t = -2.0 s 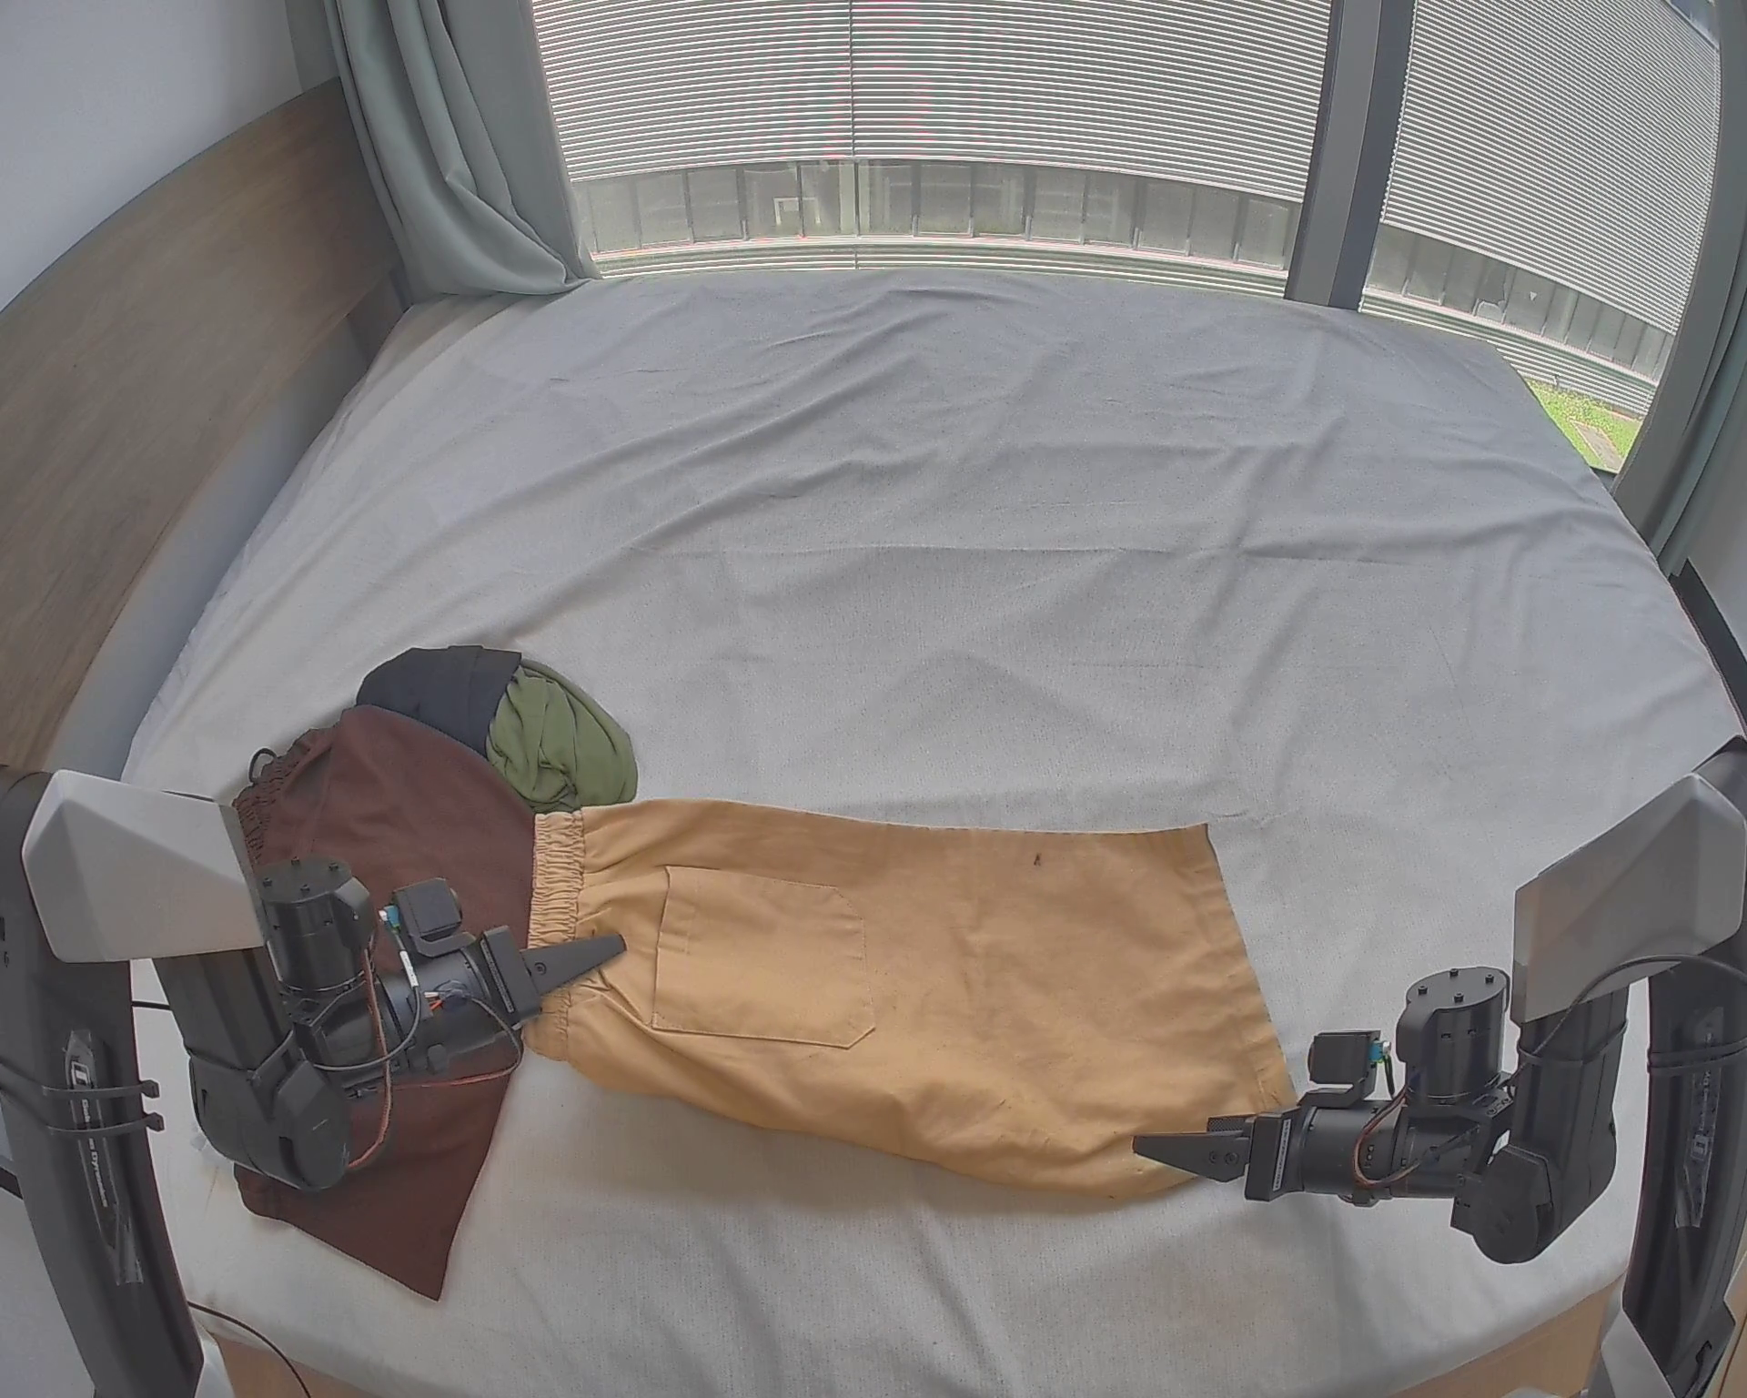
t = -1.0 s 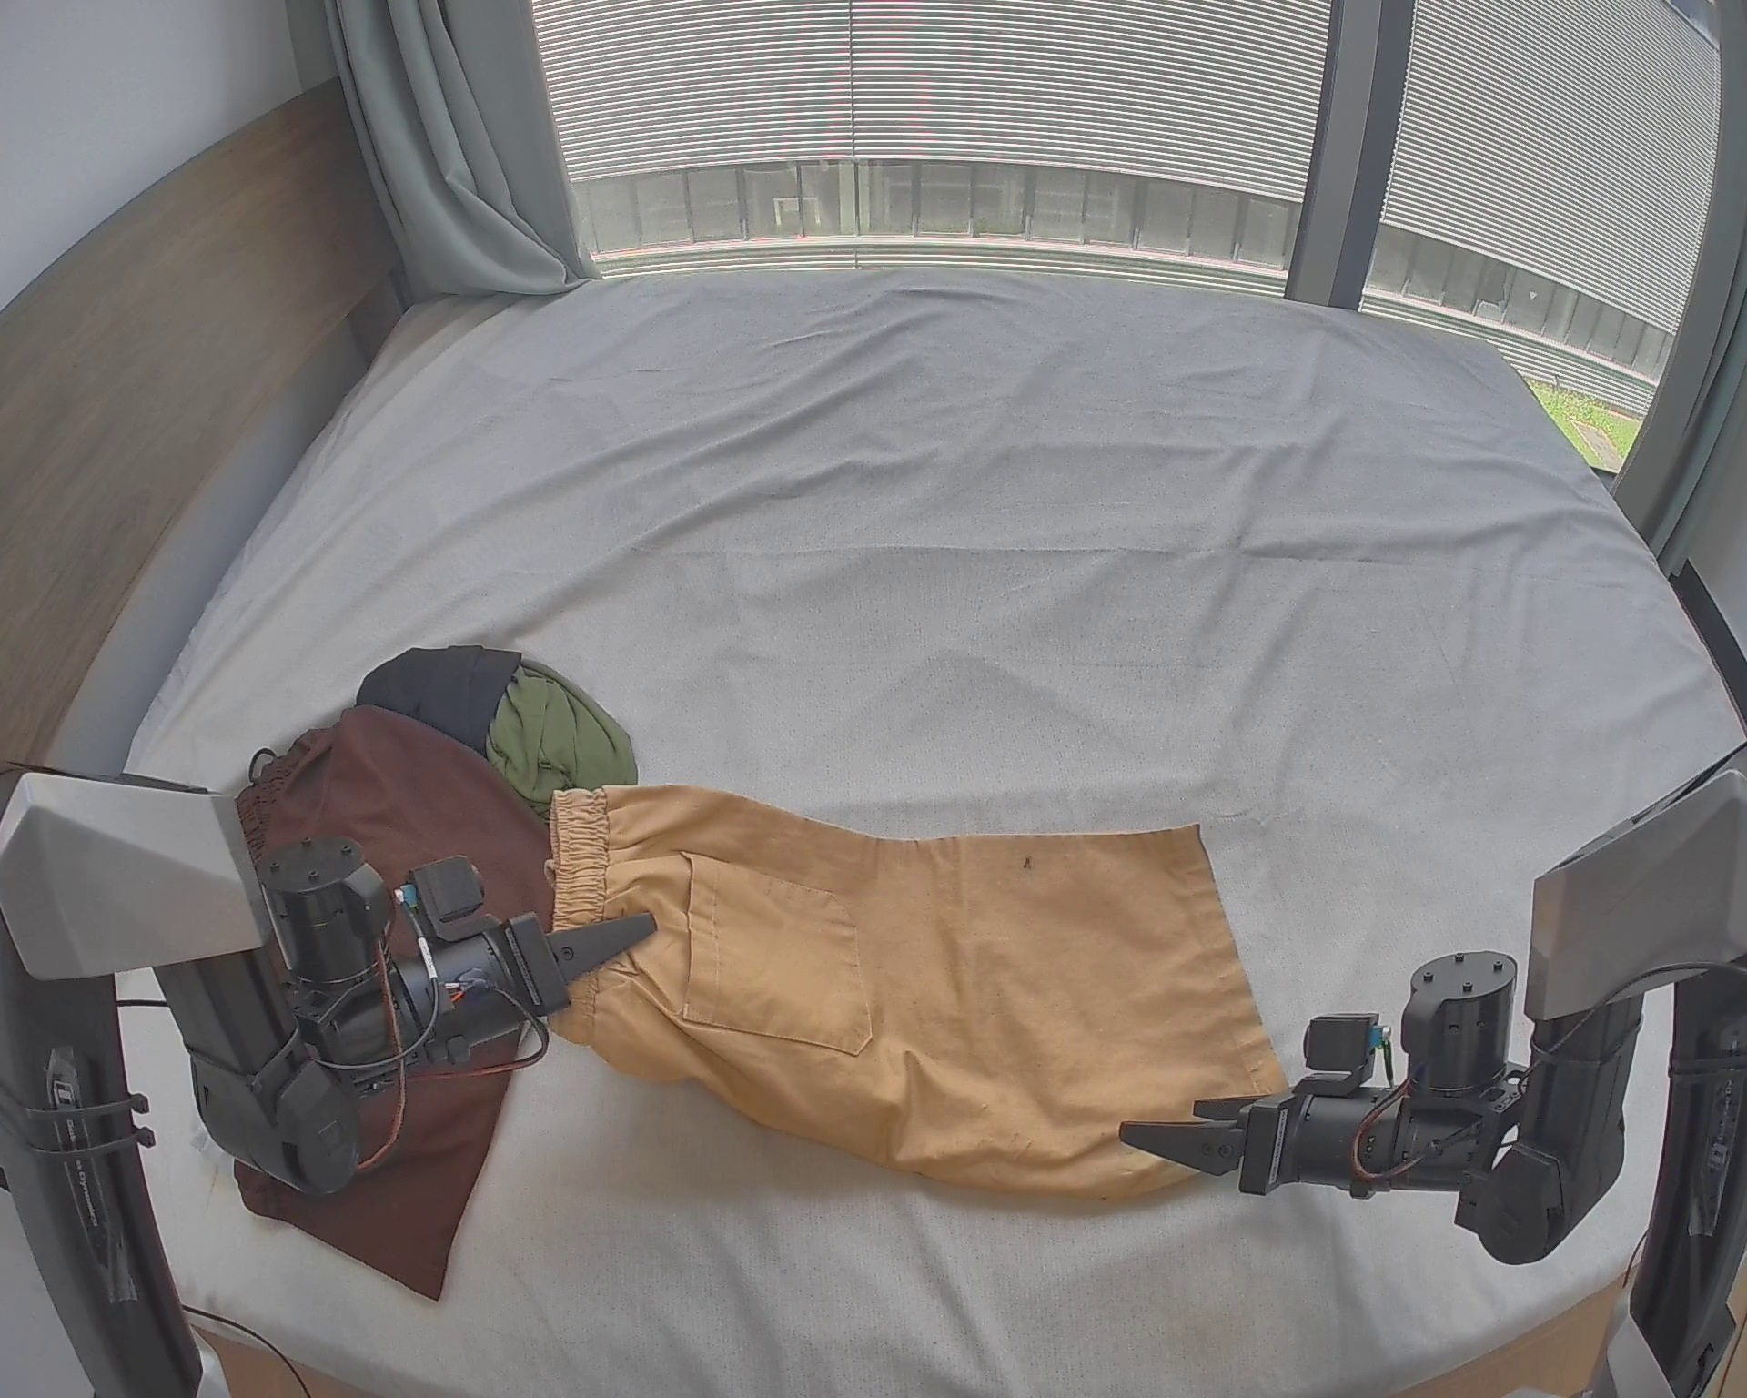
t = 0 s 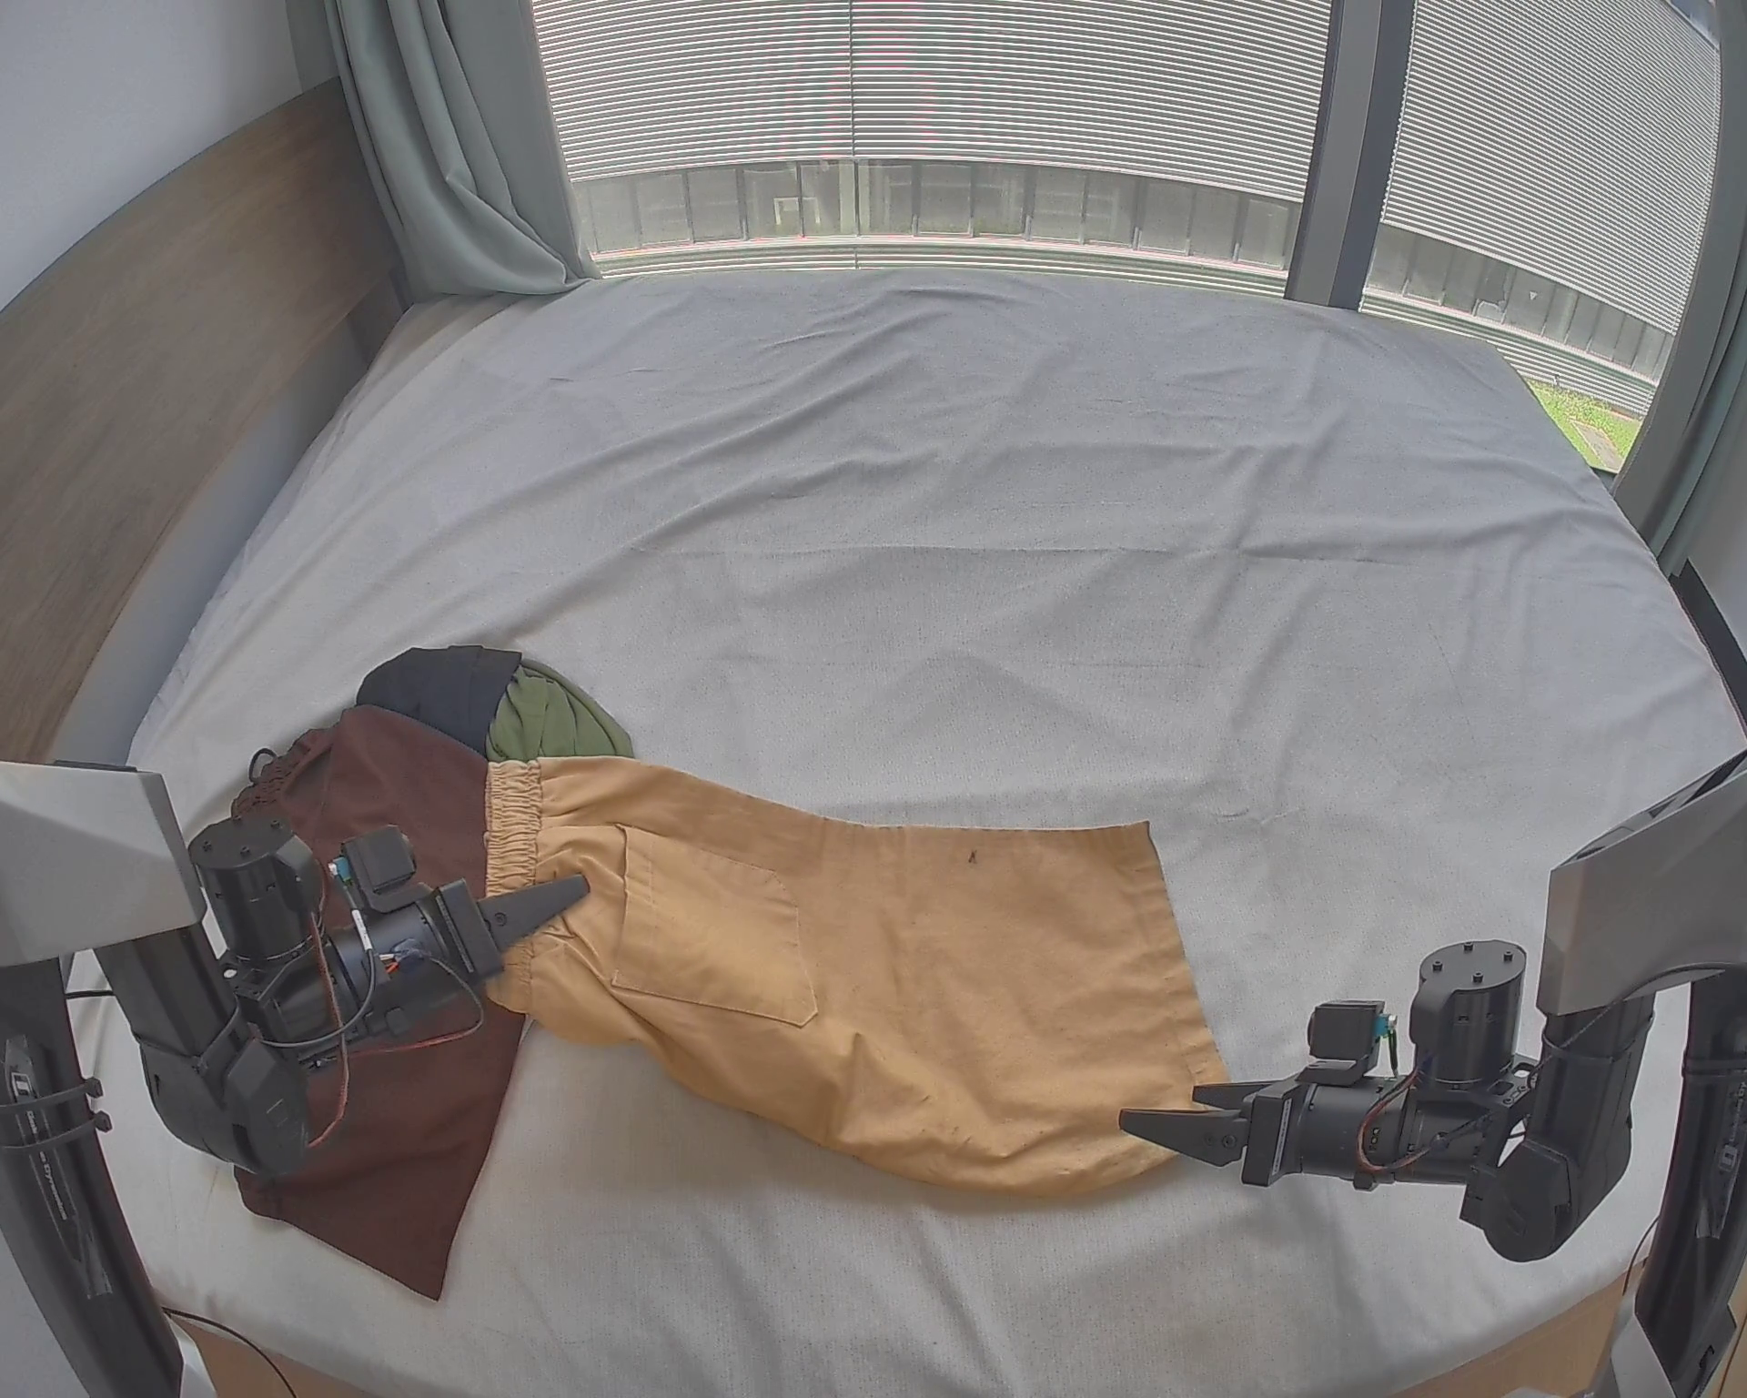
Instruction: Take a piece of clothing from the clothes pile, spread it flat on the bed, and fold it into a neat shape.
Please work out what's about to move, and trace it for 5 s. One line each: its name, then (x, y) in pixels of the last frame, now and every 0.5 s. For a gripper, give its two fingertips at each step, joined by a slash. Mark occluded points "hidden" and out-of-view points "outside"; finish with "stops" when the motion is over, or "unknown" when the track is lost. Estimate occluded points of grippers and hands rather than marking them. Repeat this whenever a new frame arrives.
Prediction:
tan shorts: (865, 972) (906, 977) (950, 986) (980, 994) (996, 997) (1012, 998) (1018, 1004) stops
robot's left gripper: (580, 892)/(587, 888) (696, 881)/(704, 879) (799, 906)/(809, 905) (867, 933)/(876, 931) (940, 943)/(949, 940) (1004, 962)/(1013, 959) (1017, 976)/(1027, 972) (984, 964)/(1057, 942) (929, 975)/(1009, 969) (824, 945)/(902, 939) (716, 946)/(795, 960)
robot's right gripper: (1124, 1114)/(1196, 1089) (1125, 1105)/(1196, 1080) (1125, 1102)/(1197, 1077) (1125, 1089)/(1196, 1064) (1135, 1051)/(1205, 1028) (1141, 1021)/(1208, 1004) (1142, 1012)/(1209, 995) (1142, 1013)/(1209, 995) (1113, 1034)/(1181, 1014) (1088, 1076)/(1159, 1057) (1083, 1120)/(1160, 1100)

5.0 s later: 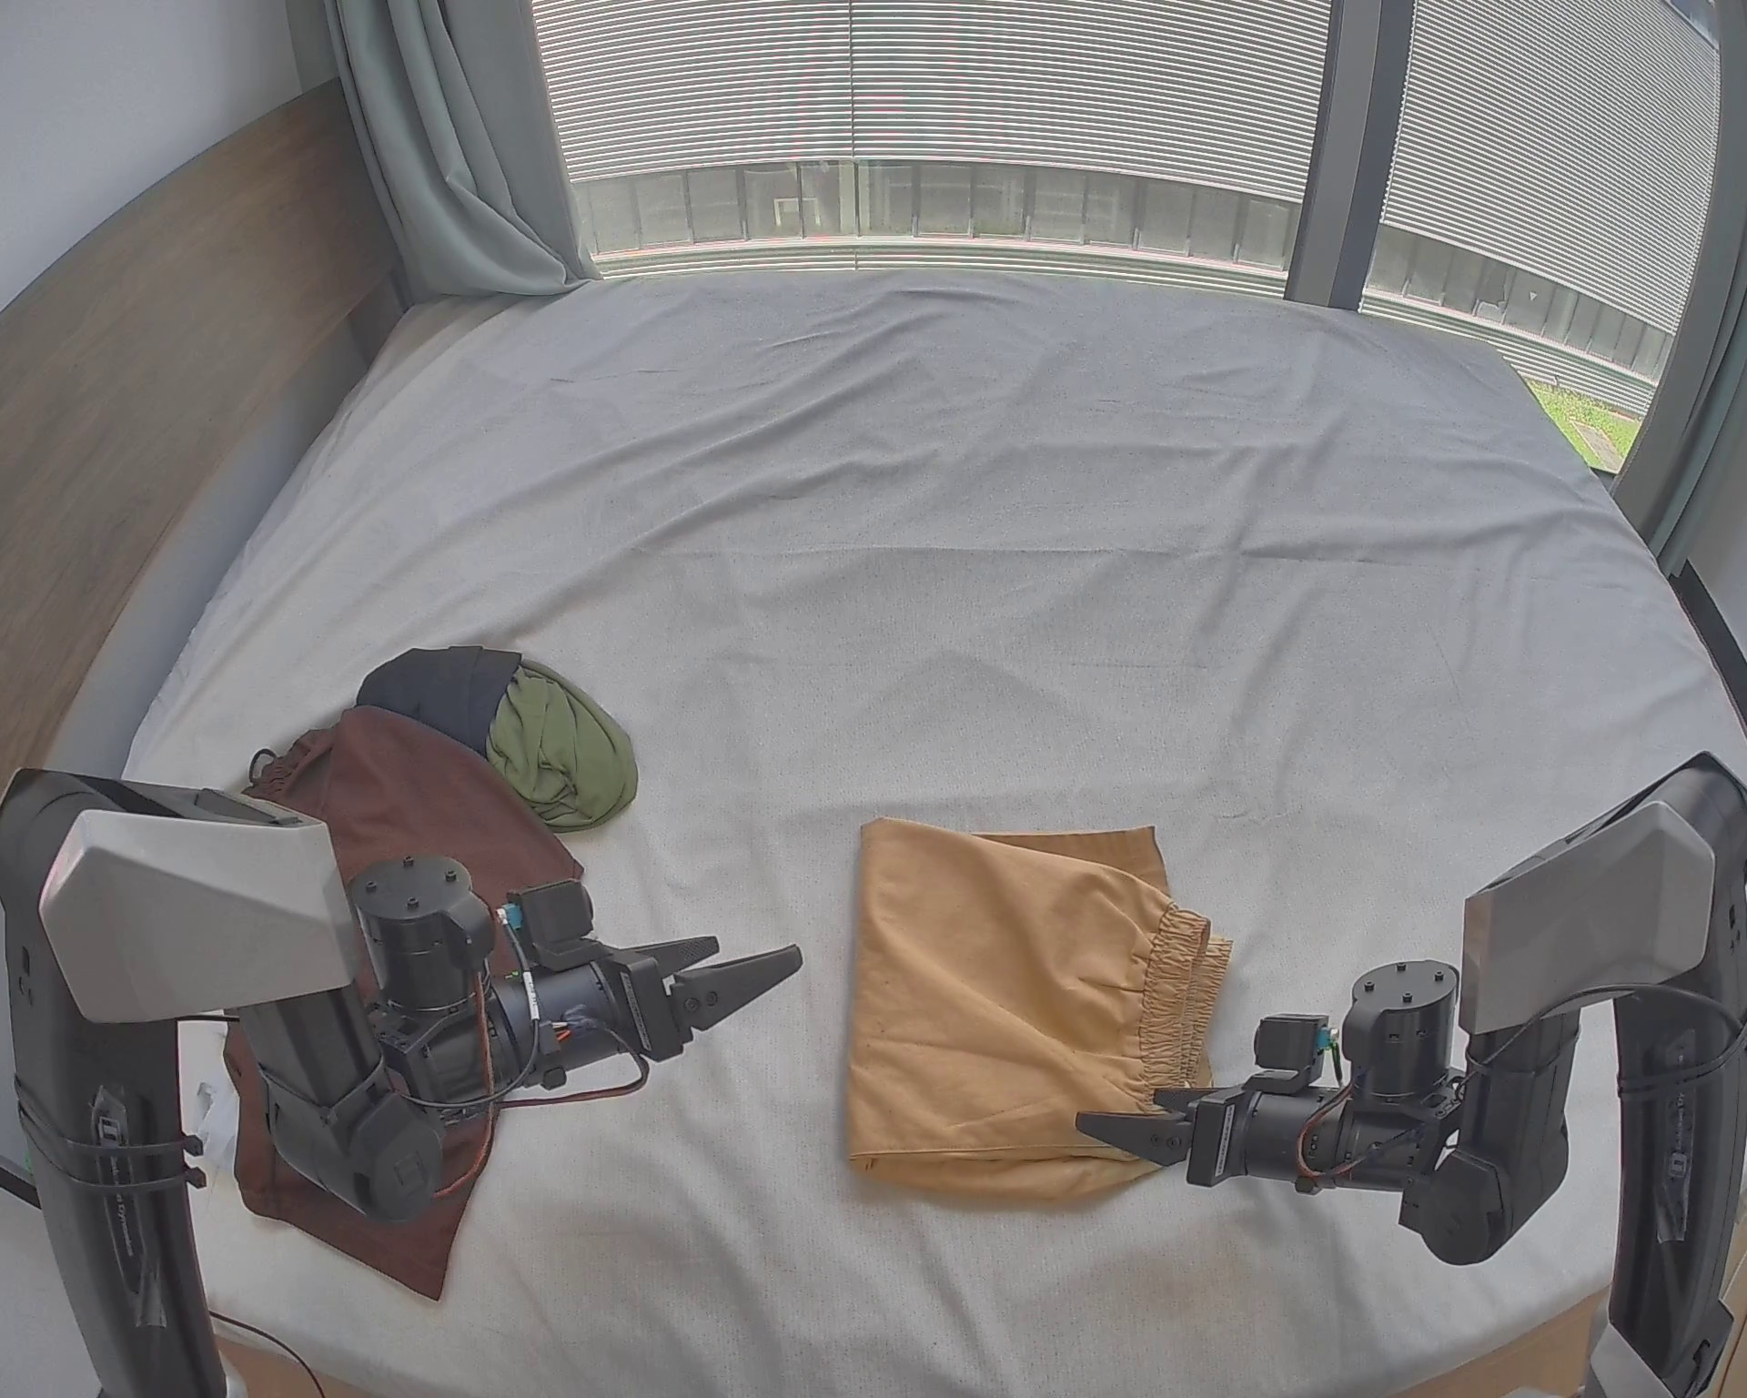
tan shorts: (1026, 1013) (1025, 1013) (1024, 1013) (1023, 1013) (1021, 1013) (1021, 1012) (1020, 1010) (1017, 1010) (1013, 1010) (1003, 970) (985, 909)
robot's left gripper: (716, 946)/(795, 960) (683, 909)/(774, 970) (679, 933)/(763, 1034) (676, 928)/(761, 1029) (672, 916)/(758, 1019) (672, 916)/(758, 1020) stops
robot's right gripper: (1083, 1120)/(1160, 1100) (1100, 1112)/(1178, 1091) (1151, 1090)/(1230, 1065) (1129, 1107)/(1208, 1094) (1071, 1092)/(1144, 1103) (1068, 1092)/(1141, 1103) (1100, 1103)/(1111, 1105) (1097, 1103)/(1109, 1105) (1085, 1094)/(1097, 1095) (1062, 993)/(1072, 994) (1050, 887)/(1058, 888)

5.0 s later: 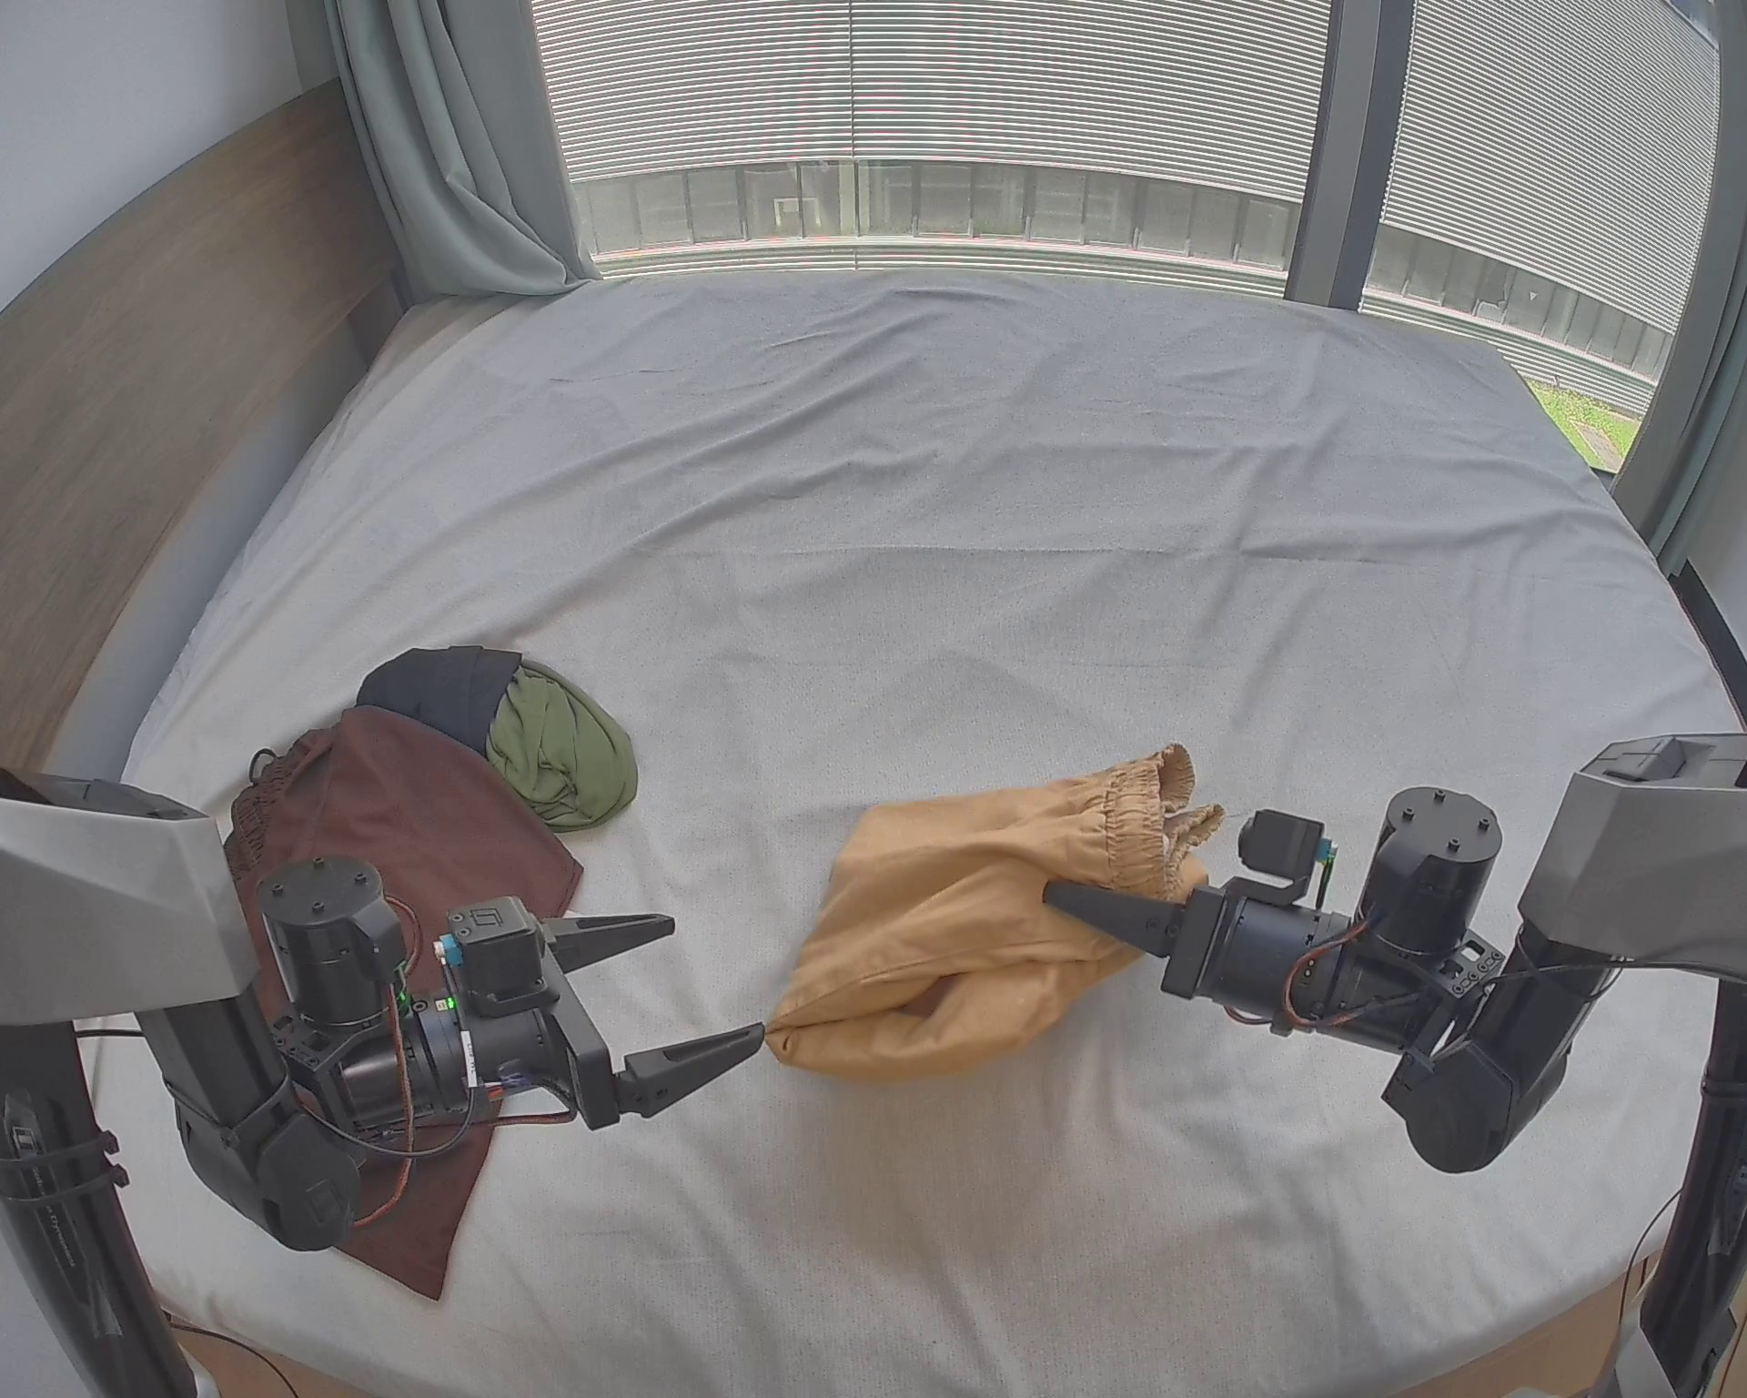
tan shorts: (985, 909) (985, 839) (971, 772) (962, 656) (961, 631) (967, 618) (969, 589) (961, 638) (953, 701) (949, 735) (947, 759)
robot's right gripper: (1050, 887)/(1058, 888) (1038, 779)/(1044, 781) (1018, 702)/(1025, 705) (1013, 586)/(1019, 592) (1000, 546)/(1006, 553) (1021, 552)/(1027, 560) (1019, 474)/(1024, 482) (1010, 585)/(1016, 593) (1007, 716)/(1014, 722) (993, 800)/(1000, 805) (973, 816)/(1013, 846)

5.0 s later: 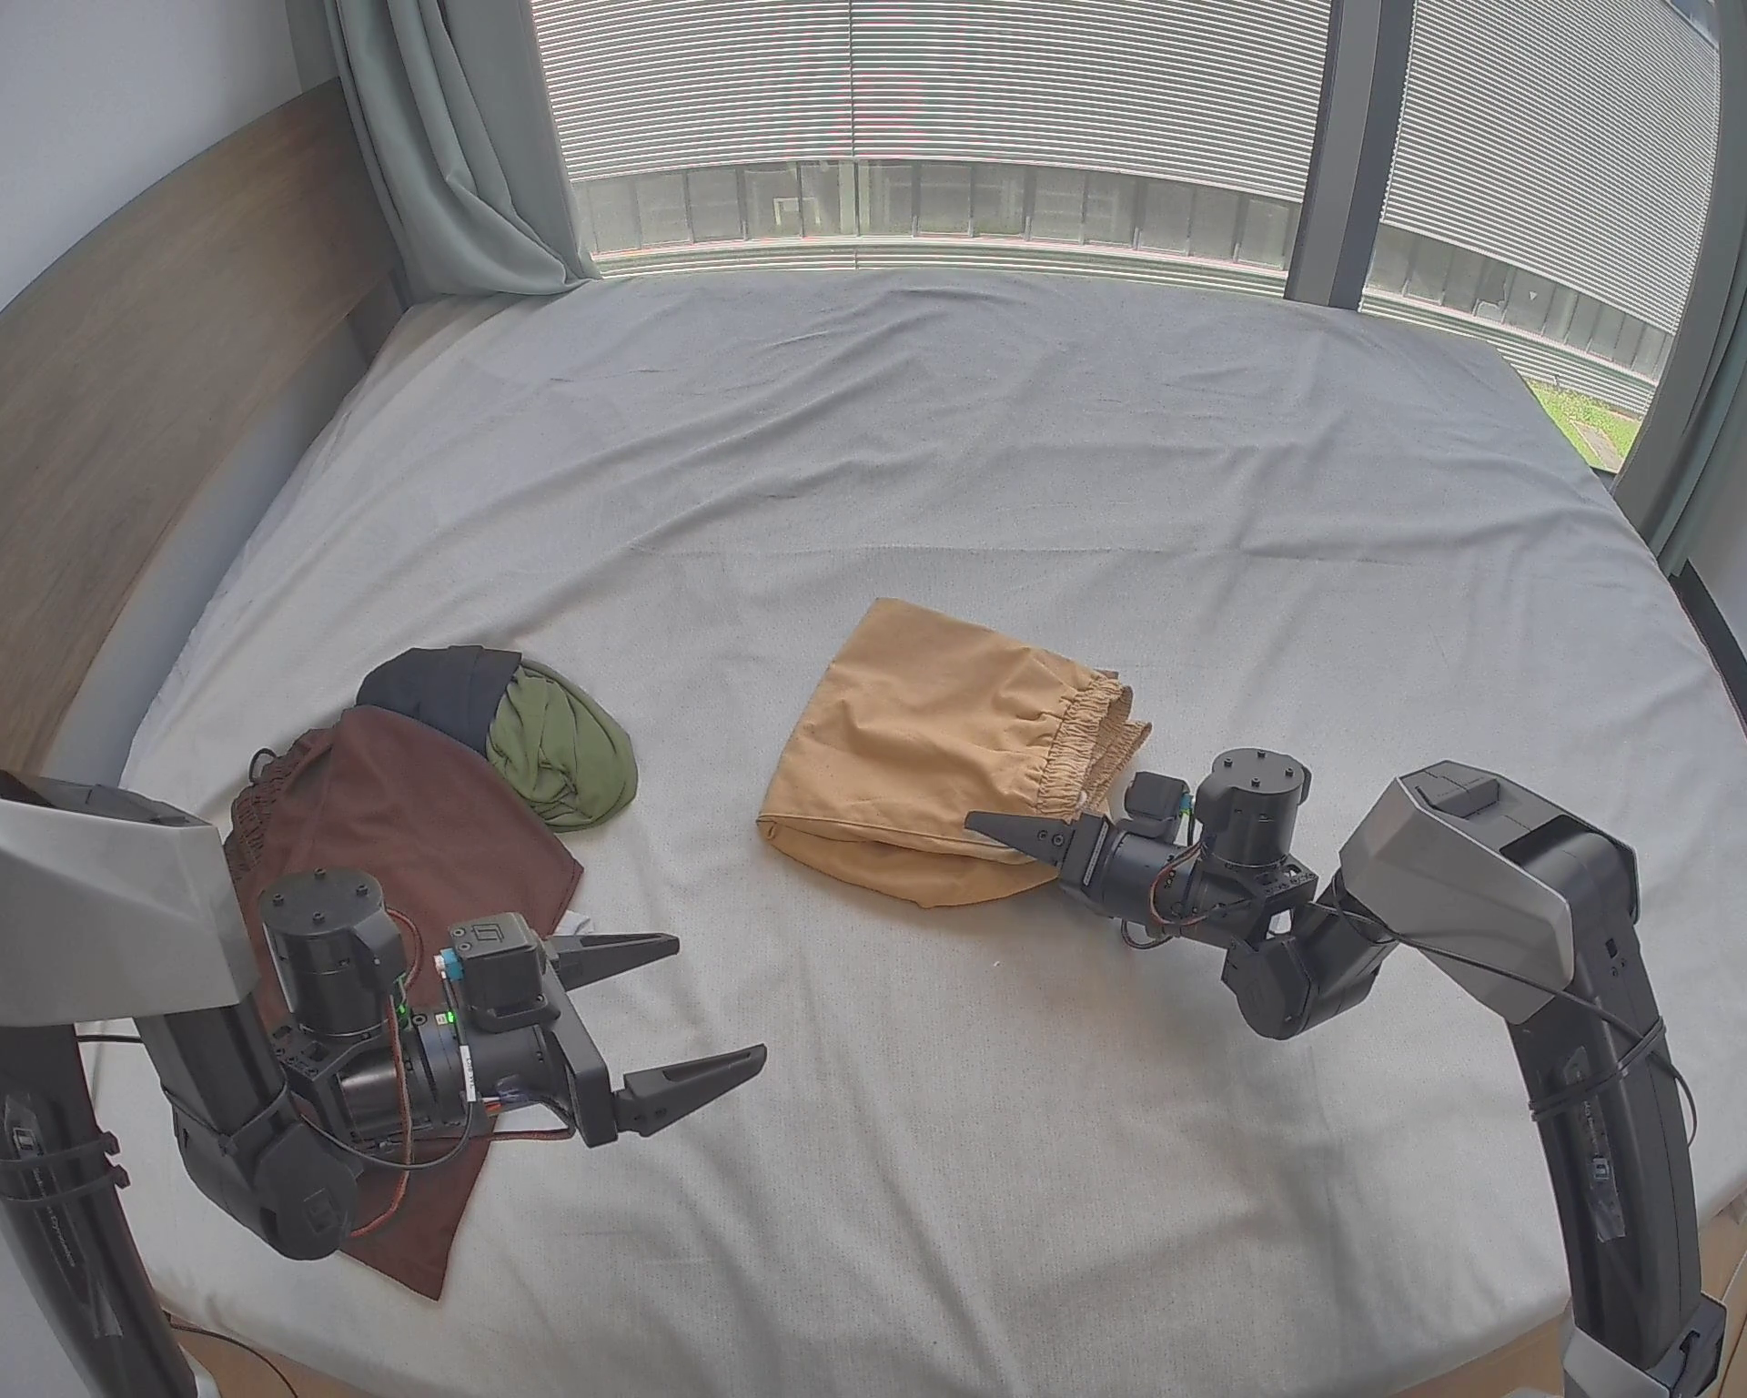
robot's left gripper: (677, 948)/(759, 1056) (675, 942)/(757, 1048) (678, 941)/(760, 1048) (678, 941)/(760, 1048) (677, 943)/(760, 1050) (680, 937)/(763, 1045) (744, 951)/(823, 1106) (728, 965)/(835, 1193) (528, 893)/(644, 1111) (283, 947)/(390, 1098) (142, 1154)/(268, 1258)
robot's right gripper: (973, 816)/(1013, 846) (1027, 819)/(1076, 851) (1116, 677)/(1161, 715) (1016, 701)/(1067, 733) (971, 808)/(1025, 830) (990, 765)/(1045, 786) (1126, 759)/(1198, 748) (1424, 752)/(1483, 690) (1643, 975)/(1687, 867) (1612, 1195)/(1692, 1094) (1648, 1170)/(1738, 1087)

